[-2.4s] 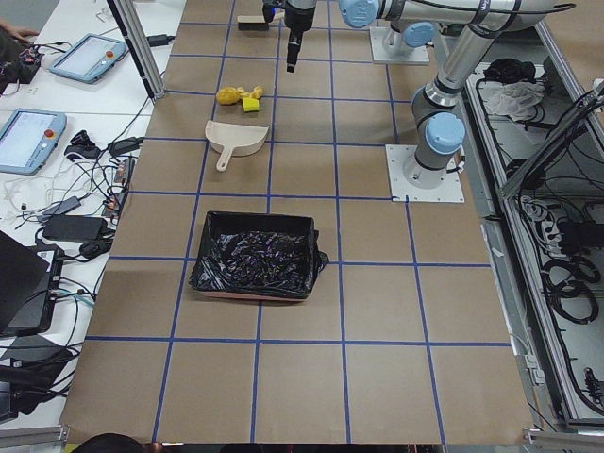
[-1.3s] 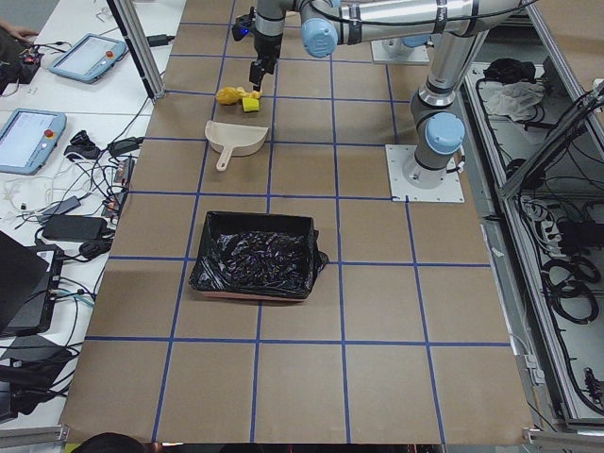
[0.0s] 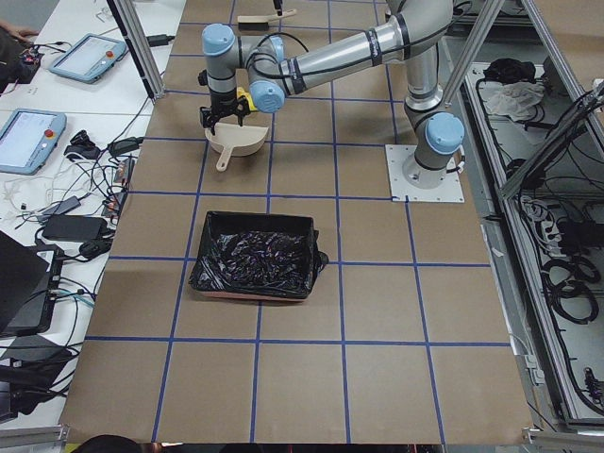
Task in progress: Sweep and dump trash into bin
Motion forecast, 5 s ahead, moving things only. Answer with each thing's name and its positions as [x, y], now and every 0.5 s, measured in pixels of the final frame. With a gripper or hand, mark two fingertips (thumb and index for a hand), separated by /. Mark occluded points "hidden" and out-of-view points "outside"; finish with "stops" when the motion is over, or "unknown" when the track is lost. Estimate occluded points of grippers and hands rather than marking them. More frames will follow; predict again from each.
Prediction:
hand brush with black bristles: [260, 21] [260, 21] [260, 21] [260, 21] [259, 20] [258, 18] [258, 27] [258, 39] [258, 52] [258, 61] [258, 69]
robot's left gripper: [214, 134]/[239, 127] [206, 140]/[233, 139] [209, 141]/[235, 143] [210, 145]/[235, 148] [213, 148]/[238, 150] [216, 153]/[241, 154] [218, 153]/[242, 154] [220, 155]/[244, 156] [221, 154]/[244, 155] [224, 156]/[241, 157] [229, 157]/[236, 157]
robot's right gripper: [280, 20]/[280, 10] [284, 24]/[284, 14] [286, 25]/[286, 17] [287, 24]/[287, 20] [286, 21]/[286, 18] [285, 19]/[286, 16] [285, 29]/[285, 24] [287, 40]/[287, 35] [288, 55]/[288, 50] [287, 68]/[288, 63] [288, 78]/[289, 73]

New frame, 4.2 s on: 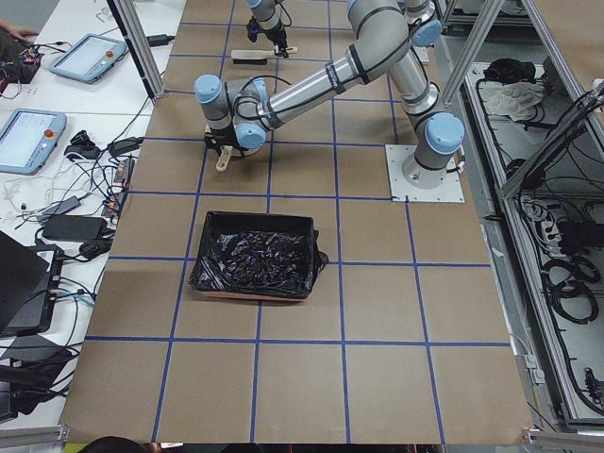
hand brush with black bristles: [258, 56] [258, 64] [258, 72] [259, 78] [259, 82] [259, 86] hidden hidden hidden hidden hidden
robot's right gripper: [287, 60]/[287, 55] [288, 73]/[289, 67] [287, 80]/[288, 75] [287, 85]/[288, 80] [284, 91]/[285, 86] [283, 95]/[284, 91] [284, 98]/[285, 93] [286, 102]/[287, 97] [287, 107]/[288, 102] [286, 113]/[287, 108] [285, 120]/[286, 115]

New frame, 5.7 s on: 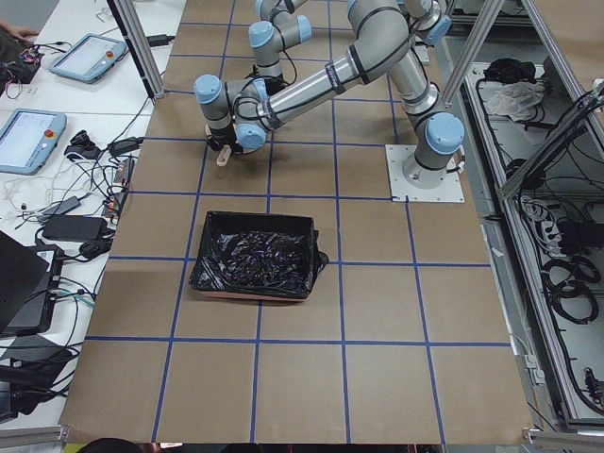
hand brush with black bristles: hidden hidden hidden [236, 66] [224, 67] [220, 72] [223, 79] [226, 86] [231, 91] [234, 94] [237, 97]
robot's right gripper: [282, 126]/[283, 122] [281, 121]/[282, 117] [279, 97]/[280, 92] [268, 66]/[268, 61] [256, 61]/[255, 57] [246, 70]/[244, 66] [248, 74]/[246, 70] [254, 82]/[253, 78] [262, 89]/[261, 85] [265, 94]/[264, 90] [264, 97]/[263, 93]

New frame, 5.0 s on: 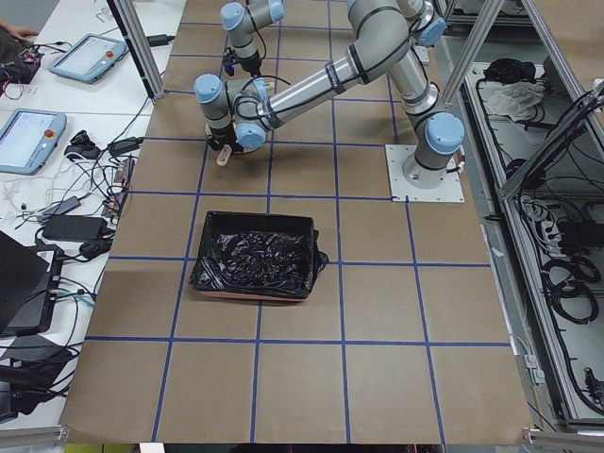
hand brush with black bristles: [237, 97] hidden hidden hidden hidden hidden hidden hidden [250, 47] [255, 33] [257, 21]
robot's right gripper: [264, 97]/[263, 93] [267, 103]/[266, 99] [270, 109]/[270, 105] [272, 115]/[273, 111] [272, 119]/[274, 115] [271, 122]/[274, 119] [273, 116]/[275, 112] [275, 98]/[277, 94] [277, 65]/[279, 61] [284, 36]/[285, 32] [286, 15]/[286, 12]

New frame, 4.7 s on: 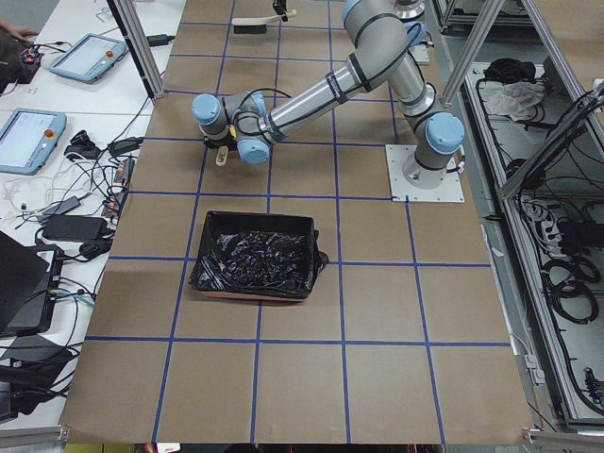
beige dustpan: [227, 132] [224, 133] [221, 133] [217, 140] [221, 164] [230, 197] [239, 229] [251, 248] [262, 252] stops
orange-yellow toy potato: hidden hidden hidden [195, 132] [201, 155] [211, 190] [220, 225] [233, 239] [241, 238] hidden hidden
yellow sponge block: [237, 130] [236, 132] [235, 134] [236, 140] hidden hidden hidden hidden [281, 245] [284, 241] [286, 239]
pale yellow toy croissant: hidden hidden hidden hidden hidden hidden [242, 243] [249, 253] hidden [270, 235] hidden
robot's left gripper: [227, 150]/[230, 150] [226, 148]/[228, 148] [222, 150]/[224, 150] [221, 158]/[224, 158] [228, 184]/[231, 184] [241, 224]/[244, 222] [258, 258]/[261, 256] [266, 278]/[270, 276] [263, 276]/[266, 276] stops
robot's right gripper: [286, 26]/[286, 22] [284, 13]/[284, 10] [281, 18]/[281, 14] [283, 20]/[283, 17] [284, 21]/[284, 17] [284, 21]/[284, 18] [283, 22]/[284, 17] [283, 22]/[284, 17] [283, 22]/[283, 16] [277, 13]/[277, 4] outside

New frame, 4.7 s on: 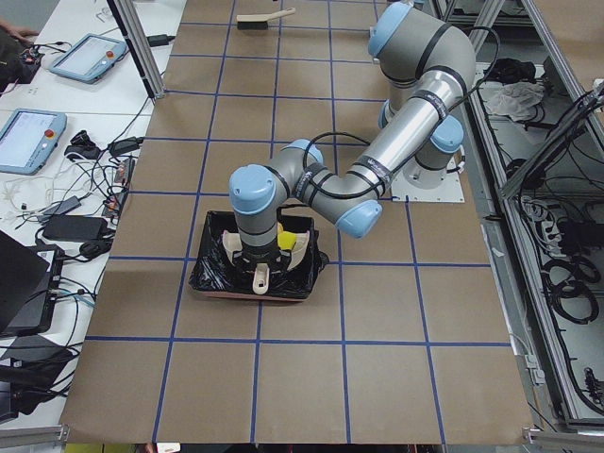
beige dustpan: [265, 253] [266, 254] [265, 250] [259, 236] [253, 222] [247, 183] [242, 144] [242, 127] [241, 126] [241, 130] [241, 132]
yellow sponge block: [285, 240] [286, 239] [287, 240] [289, 246] [290, 253] stops
pale yellow toy croissant: [270, 235] hidden hidden hidden [284, 240] stops
human hand: [38, 34]/[31, 42] [38, 34]/[31, 42] [38, 34]/[31, 42] [37, 34]/[31, 42] [36, 34]/[30, 42] [45, 37]/[42, 47] [55, 37]/[56, 47] [65, 14]/[67, 23] [71, 9]/[76, 13] [76, 10]/[85, 7] [80, 11]/[92, 3]
robot's left gripper: [263, 275]/[266, 275] [261, 281]/[264, 281] [256, 274]/[259, 274] [251, 266]/[255, 266] [245, 243]/[249, 243] [239, 197]/[242, 197] [239, 161]/[242, 161] [242, 139]/[244, 139] [239, 147]/[241, 148] stops
robot's right gripper: [275, 4]/outside outside outside outside outside stops

